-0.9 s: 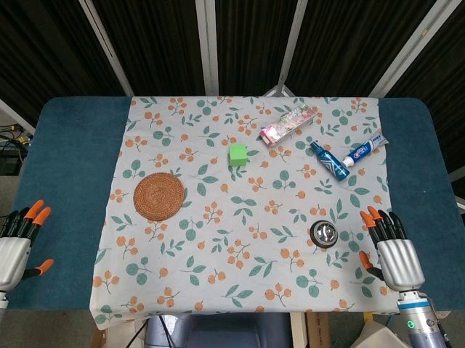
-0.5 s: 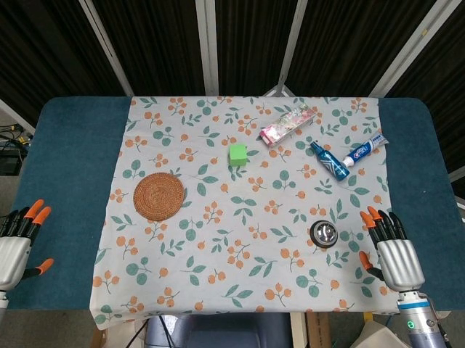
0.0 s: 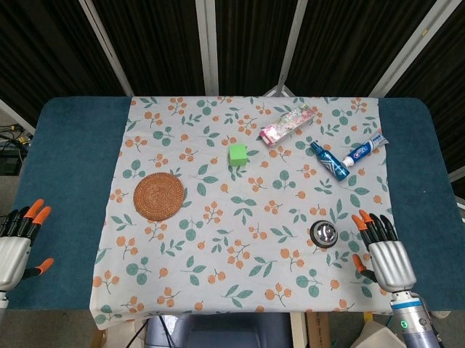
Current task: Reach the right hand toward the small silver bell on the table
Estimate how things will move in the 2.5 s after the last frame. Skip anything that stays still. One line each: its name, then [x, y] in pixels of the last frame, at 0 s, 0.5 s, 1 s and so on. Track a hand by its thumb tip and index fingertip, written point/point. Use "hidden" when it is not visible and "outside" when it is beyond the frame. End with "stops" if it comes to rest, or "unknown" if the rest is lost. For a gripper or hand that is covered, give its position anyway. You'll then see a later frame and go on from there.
right robot hand: [355, 255]/[353, 216] [342, 255]/[332, 223] [338, 254]/[326, 225] [341, 256]/[329, 224] [343, 260]/[331, 227] [351, 246]/[347, 207]

